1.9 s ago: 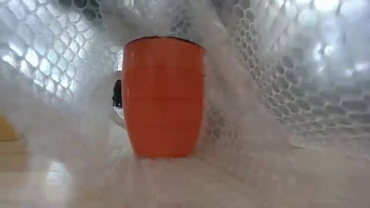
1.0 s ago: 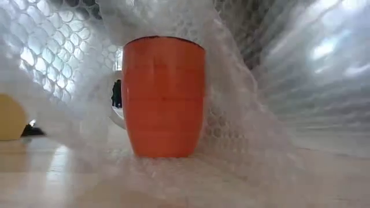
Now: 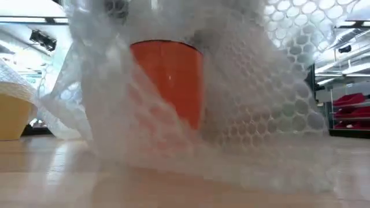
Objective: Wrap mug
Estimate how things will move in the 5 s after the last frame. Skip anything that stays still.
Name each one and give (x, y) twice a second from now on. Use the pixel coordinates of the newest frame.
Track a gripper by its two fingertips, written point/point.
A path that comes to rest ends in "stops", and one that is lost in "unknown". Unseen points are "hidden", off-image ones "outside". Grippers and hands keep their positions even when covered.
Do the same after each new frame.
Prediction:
orange mug: (161, 98) (161, 98) (161, 97) (162, 96) (162, 97) (162, 97) (179, 97) (206, 95) (221, 96) (227, 99) (235, 102)
clear bubble wrap sheet: (197, 87) (201, 88) (205, 90) (211, 90) (223, 90) (225, 91) (239, 90) (262, 88) (273, 87) (275, 86) (277, 85)
left gripper: (127, 14)/(119, 20) (139, 17)/(132, 23) (151, 20)/(145, 26) (176, 28)/(169, 34) (180, 28)/(172, 34) (97, 26)/(91, 31) (99, 44)/(94, 50) (157, 76)/(151, 83) (187, 92)/(181, 99) (196, 95)/(191, 103) (200, 91)/(194, 98)
right gripper: (193, 42)/(202, 43) (197, 36)/(206, 38) (200, 30)/(209, 32) (200, 29)/(209, 31) (194, 30)/(203, 32) (194, 30)/(203, 32) (206, 28)/(216, 30) (227, 24)/(237, 26) (241, 21)/(250, 24) (245, 19)/(255, 21) (241, 16)/(250, 18)

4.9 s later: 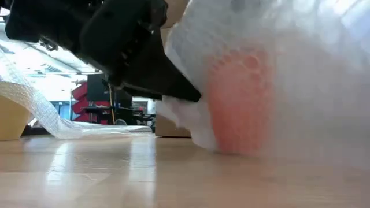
clear bubble wrap sheet: (277, 86) (275, 84) (275, 85) (274, 86) (273, 88) (273, 90) (273, 91) (273, 91) (273, 91) (271, 89) (270, 88)
left gripper: (201, 95)/(196, 102) (193, 74)/(186, 83) (190, 57)/(182, 67) (182, 28)/(174, 41) (191, 14)/(185, 22) (213, 33)/(200, 52) (212, 34)/(200, 52) (213, 34)/(201, 52) (213, 33)/(201, 52) (214, 32)/(200, 49) (220, 20)/(204, 36)
right gripper: (237, 14)/(246, 17) (256, 23)/(265, 25) (260, 28)/(270, 30) (263, 31)/(272, 32) (262, 30)/(271, 32) (266, 27)/(275, 29) (280, 22)/(290, 24) (291, 23)/(301, 25) (277, 28)/(286, 29) (253, 29)/(262, 31) (247, 28)/(256, 30)

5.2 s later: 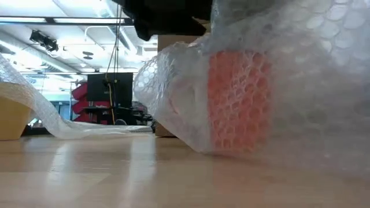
orange mug: (234, 102) (241, 101) (241, 101) (241, 100) (236, 98) (230, 96) (228, 98) (231, 102) stops
clear bubble wrap sheet: (269, 88) (272, 87) (272, 87) (277, 87) (276, 88) (273, 89) (268, 92) (262, 94) (259, 94) (256, 96) (254, 99)
left gripper: (223, 16)/(206, 31) (211, 38)/(198, 49) (210, 38)/(198, 49) (195, 16)/(188, 23) (205, 15)/(194, 25) (223, 19)/(203, 34) (229, 31)/(206, 46) (224, 29)/(205, 40) (228, 18)/(211, 31) (227, 37)/(210, 55) (223, 39)/(205, 59)
right gripper: (245, 28)/(254, 30) (237, 23)/(246, 25) (238, 23)/(247, 25) (250, 30)/(259, 32) (251, 30)/(261, 32) (250, 27)/(259, 29) (244, 23)/(253, 25) (241, 30)/(251, 32) (247, 35)/(256, 37) (240, 17)/(249, 19) (234, 17)/(243, 18)

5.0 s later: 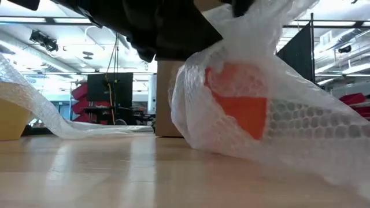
orange mug: (233, 103) (232, 103) (235, 102) (236, 102) (238, 102) (237, 102) (233, 102) (225, 103) (223, 103) (220, 103) (209, 102)
clear bubble wrap sheet: (254, 99) (260, 95) (263, 90) (265, 89) (266, 87) (266, 87) (264, 87) (255, 88) (247, 90) (249, 83) (240, 79)
left gripper: (223, 39)/(205, 59) (214, 36)/(199, 57) (219, 0)/(199, 3) outside outside outside (220, 3)/(203, 6) (228, 19)/(213, 37) (220, 27)/(204, 41) (224, 0)/(205, 7) (223, 3)/(205, 14)
right gripper: (234, 17)/(243, 18) (245, 23)/(254, 25) (258, 47)/(268, 47) (257, 44)/(266, 44) (252, 36)/(261, 37) (253, 37)/(263, 38) (249, 37)/(258, 39) (241, 43)/(251, 45) (228, 30)/(239, 30) (240, 46)/(251, 47) (232, 49)/(244, 50)

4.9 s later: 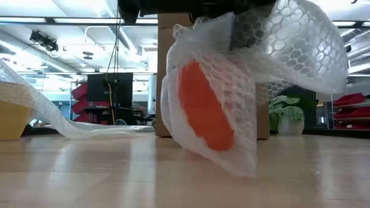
orange mug: (209, 102) (209, 102) (209, 102) (210, 102) (209, 102) (208, 101) (206, 101) (205, 101) (203, 102) (228, 101) (259, 99)
clear bubble wrap sheet: (240, 78) (243, 81) (243, 84) (242, 84) (235, 85) (223, 89) (212, 93) (202, 95) (193, 93) (227, 93) (271, 95)
left gripper: (223, 2)/(205, 12) (223, 9)/(202, 24) (215, 34)/(199, 48) (210, 42)/(196, 58) (205, 47)/(192, 64) (196, 52)/(181, 69) (186, 58)/(171, 75) (175, 67)/(159, 85) (162, 82)/(145, 102) (196, 91)/(175, 109) (242, 98)/(216, 115)
right gripper: (231, 49)/(243, 50) (236, 46)/(247, 47) (236, 41)/(247, 42) (236, 34)/(246, 35) (235, 32)/(245, 33) (228, 35)/(238, 37) (221, 38)/(231, 40) (218, 42)/(229, 44) (223, 45)/(234, 48) (238, 44)/(249, 46) (256, 41)/(266, 42)

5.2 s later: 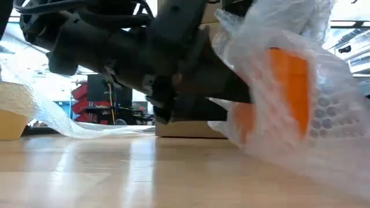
orange mug: (272, 98) (266, 102) (258, 106) (257, 106) (258, 106) (259, 106) (258, 106) (257, 106) (255, 106) (250, 105) (243, 104)
clear bubble wrap sheet: (289, 95) (274, 94) (257, 92) (259, 90) (262, 87) (259, 86) (254, 88) (254, 87) (249, 84) (244, 82) (240, 81)
left gripper: (260, 101)/(232, 117) (232, 70)/(211, 87) (200, 41)/(188, 59) (194, 40)/(182, 54) (208, 10)/(195, 13) (246, 29)/(234, 36) (273, 39)/(261, 52) (272, 43)/(259, 55) (236, 38)/(226, 45) (206, 57)/(199, 64) (181, 84)/(176, 91)
right gripper: (263, 39)/(273, 40) (267, 53)/(276, 53) (269, 64)/(278, 64) (268, 57)/(277, 58) (264, 41)/(274, 42) (265, 33)/(275, 34) (264, 25)/(275, 26) (260, 26)/(270, 28) (265, 55)/(275, 57) (263, 60)/(273, 63) (258, 60)/(267, 62)

